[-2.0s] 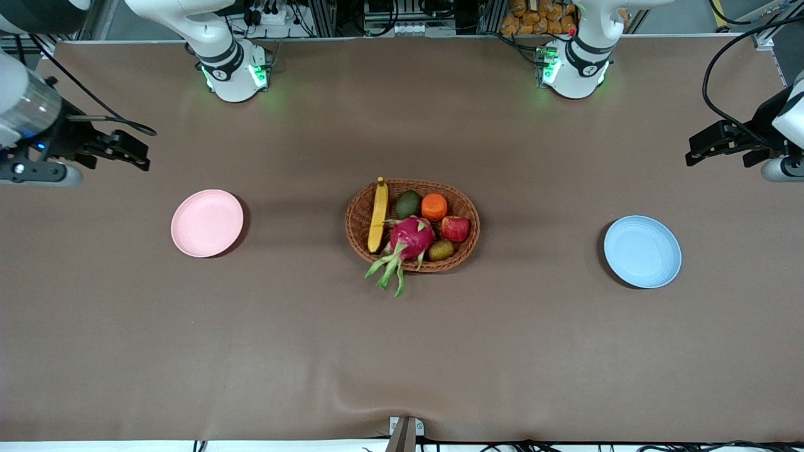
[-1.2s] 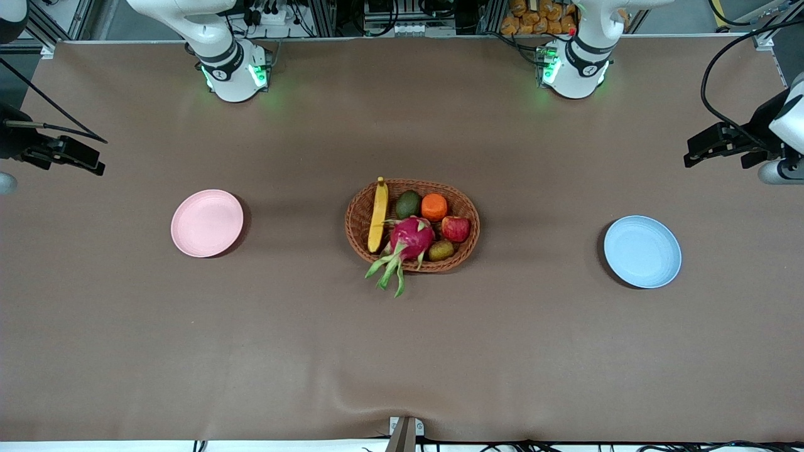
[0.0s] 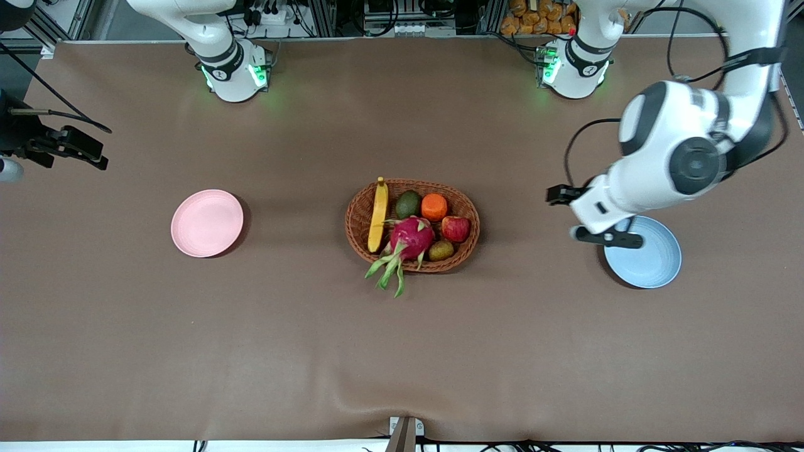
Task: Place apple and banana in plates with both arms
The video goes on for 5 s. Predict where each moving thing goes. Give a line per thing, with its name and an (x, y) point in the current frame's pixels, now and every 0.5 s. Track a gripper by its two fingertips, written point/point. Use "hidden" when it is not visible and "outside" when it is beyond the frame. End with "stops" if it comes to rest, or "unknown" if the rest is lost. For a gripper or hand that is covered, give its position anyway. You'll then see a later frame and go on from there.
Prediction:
red apple: (455, 229) (455, 229) hidden hidden hidden hidden hidden hidden hidden (588, 256) (601, 255)
robot's left gripper: (552, 202)/(591, 207) (488, 213)/(525, 215) (453, 224)/(488, 221) (438, 229)/(472, 226) (438, 230)/(471, 227) (434, 227)/(467, 224) (437, 227)/(469, 225) (441, 228)/(467, 226) (464, 230)/(492, 226) (548, 251)/(578, 252) (601, 254)/(631, 259)

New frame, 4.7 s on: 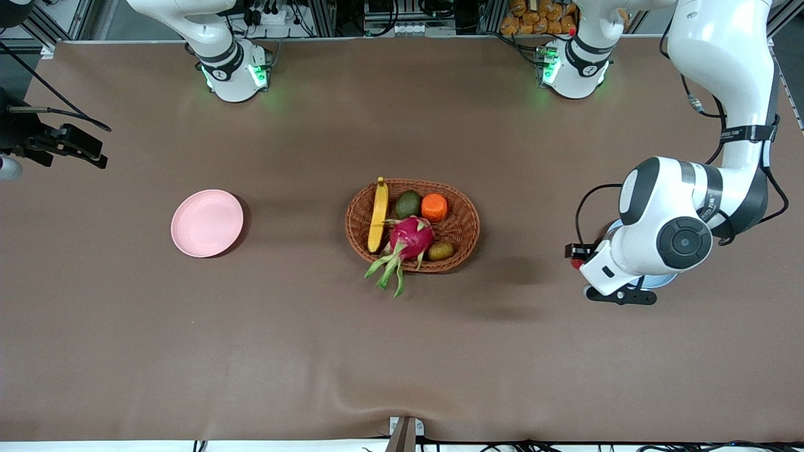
red apple: (588, 256) (609, 255) (629, 253) (640, 251) stops
robot's left gripper: (573, 254)/(603, 256) (626, 256)/(655, 262) (631, 251)/(657, 258) (630, 247)/(655, 254) (628, 246)/(661, 255) (631, 258)/(666, 269) (639, 268)/(678, 279) (644, 274)/(685, 285) (636, 270)/(680, 275) (652, 200)/(699, 196) (686, 187)/(735, 182)

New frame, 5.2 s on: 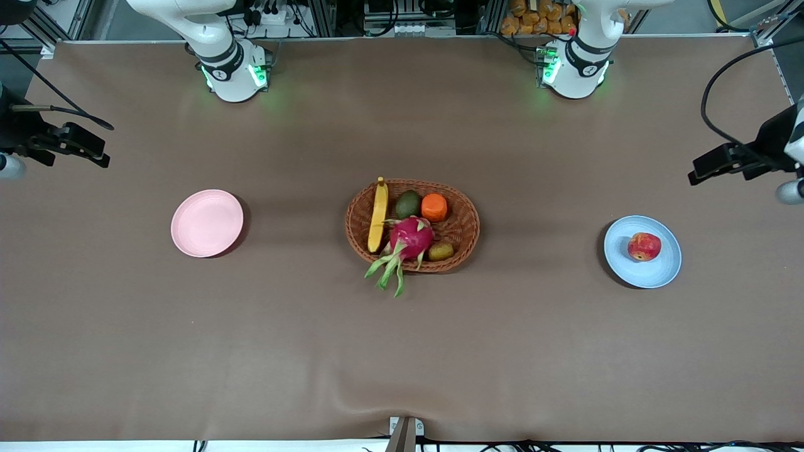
robot's left gripper: (694, 180)/(743, 175) (706, 143)/(757, 137) (701, 158)/(751, 152) (703, 161)/(753, 157) (709, 159)/(760, 155) (707, 157)/(758, 154) (704, 156)/(755, 152) (702, 156)/(754, 153) stops

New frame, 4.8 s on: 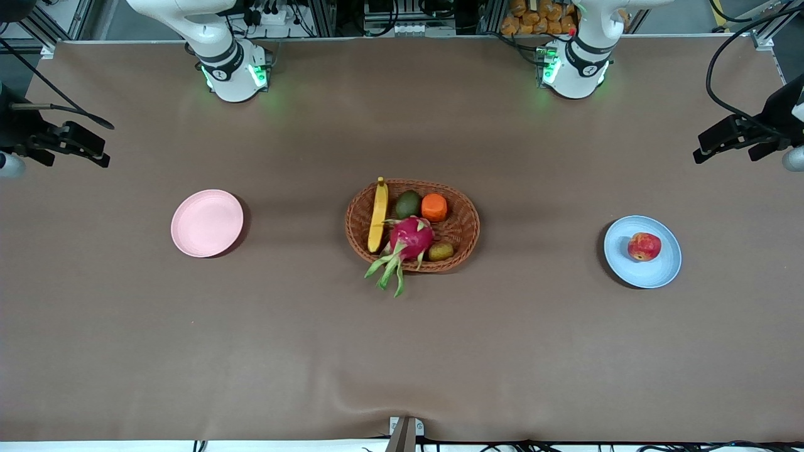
robot's right gripper: (54, 161)/(105, 162) (54, 161)/(105, 162) (54, 161)/(105, 162) (54, 161)/(105, 163) (54, 161)/(106, 163) (54, 161)/(105, 163) (54, 162)/(105, 163) (54, 162)/(105, 163) (118, 173)/(168, 167) (243, 193)/(287, 187) (345, 185)/(382, 182)

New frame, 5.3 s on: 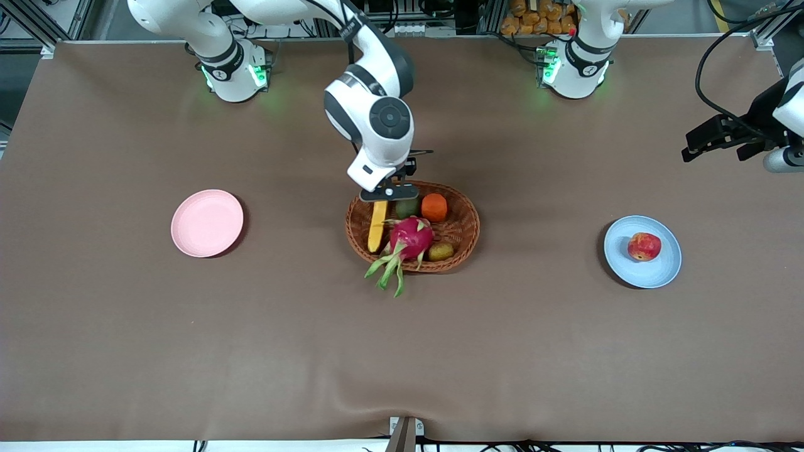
yellow banana: (378, 215) (378, 215) (378, 215) (377, 215) (368, 216) (320, 213) (273, 211) (235, 212) (206, 215) stops
robot's right gripper: (369, 179)/(396, 177) (371, 180)/(395, 179) (374, 181)/(388, 181) (377, 182)/(383, 182) (374, 182)/(380, 182) (351, 176)/(357, 177) (283, 169)/(290, 170) (226, 171)/(234, 172) (202, 175)/(208, 176) (195, 184)/(201, 183) (202, 181)/(207, 181)

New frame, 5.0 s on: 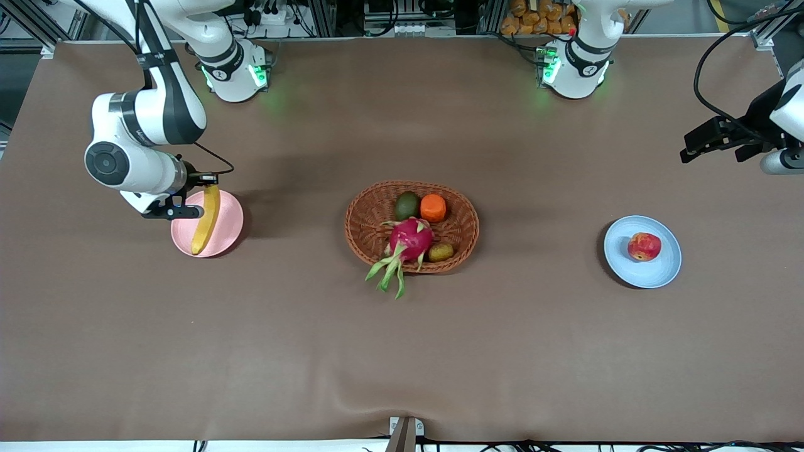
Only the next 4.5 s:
robot's right gripper: (202, 181)/(207, 181) (204, 180)/(209, 180) (205, 181)/(212, 181) (181, 182)/(211, 182) (128, 194)/(172, 194) (89, 190)/(138, 192) (43, 172)/(95, 176) (42, 143)/(95, 142) (42, 144)/(95, 138) unknown

